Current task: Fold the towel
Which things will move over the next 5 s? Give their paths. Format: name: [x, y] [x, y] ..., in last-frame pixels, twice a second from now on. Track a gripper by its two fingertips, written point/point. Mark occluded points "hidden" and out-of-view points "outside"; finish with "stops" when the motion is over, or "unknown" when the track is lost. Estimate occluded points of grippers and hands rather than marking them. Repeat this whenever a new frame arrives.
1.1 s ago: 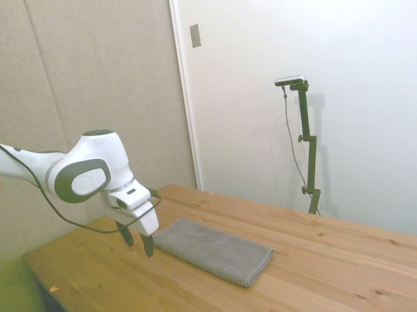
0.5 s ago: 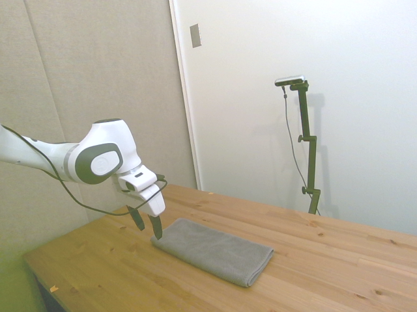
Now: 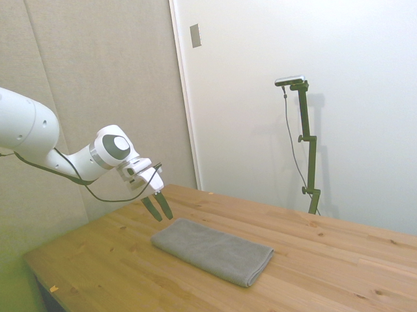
gray towel: [212, 251] [212, 251] [212, 251] [212, 251] [212, 251] [213, 250] [214, 248] [216, 244] [222, 245] [227, 250] [227, 250]
gripper: [170, 217]/[161, 219] [167, 212]/[160, 220] [170, 217]/[163, 225] [177, 222]/[170, 231] [178, 226]/[173, 233] [178, 227]/[175, 231] [180, 222]/[179, 223] [187, 212]/[187, 212] [208, 214]/[208, 214] [222, 230]/[222, 230] [227, 235]/[227, 235]

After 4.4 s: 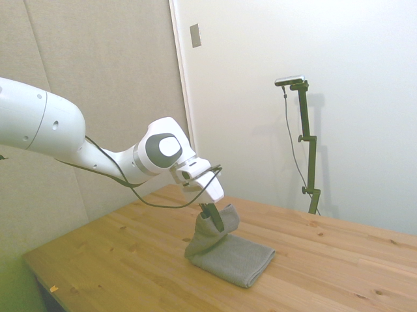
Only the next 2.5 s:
gripper: [221, 229]/[221, 229] [230, 237]/[230, 237] [213, 228]/[213, 228] [221, 226]/[221, 226] [236, 229]/[236, 229] [242, 223]/[237, 221]

